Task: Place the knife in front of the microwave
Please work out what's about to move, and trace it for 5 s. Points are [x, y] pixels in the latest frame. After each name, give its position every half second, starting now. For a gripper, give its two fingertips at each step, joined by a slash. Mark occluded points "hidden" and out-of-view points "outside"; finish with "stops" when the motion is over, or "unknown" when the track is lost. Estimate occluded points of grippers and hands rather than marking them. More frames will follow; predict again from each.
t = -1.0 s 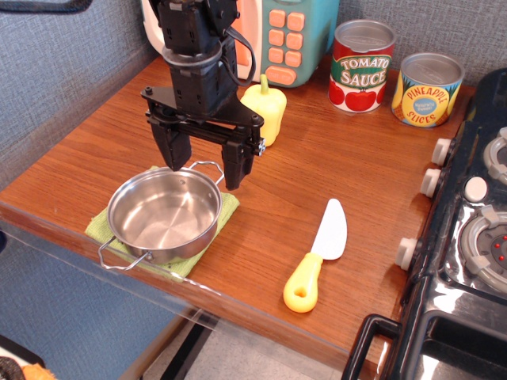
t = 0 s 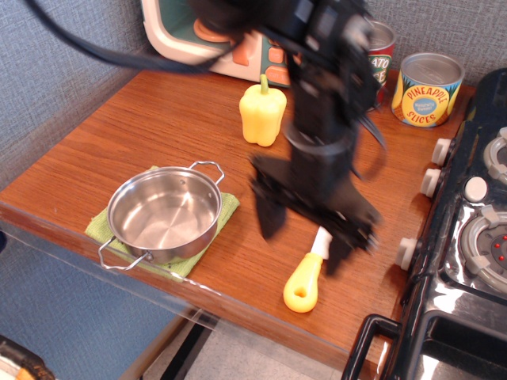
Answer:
toy knife with yellow handle and white blade: [318, 256] [330, 261] [334, 262] [327, 254] [240, 176] [146, 98] [101, 96] [115, 113] [132, 116] [131, 120] [135, 122]
black robot gripper: [268, 237]/[331, 274] [294, 274]/[354, 306] [309, 280]/[341, 298] [296, 268]/[328, 287] [209, 189]/[238, 203] [116, 111]/[142, 119] [74, 105]/[92, 113] [91, 122]/[110, 130] [108, 126]/[128, 134] [104, 129]/[142, 145] [88, 103]/[135, 120]

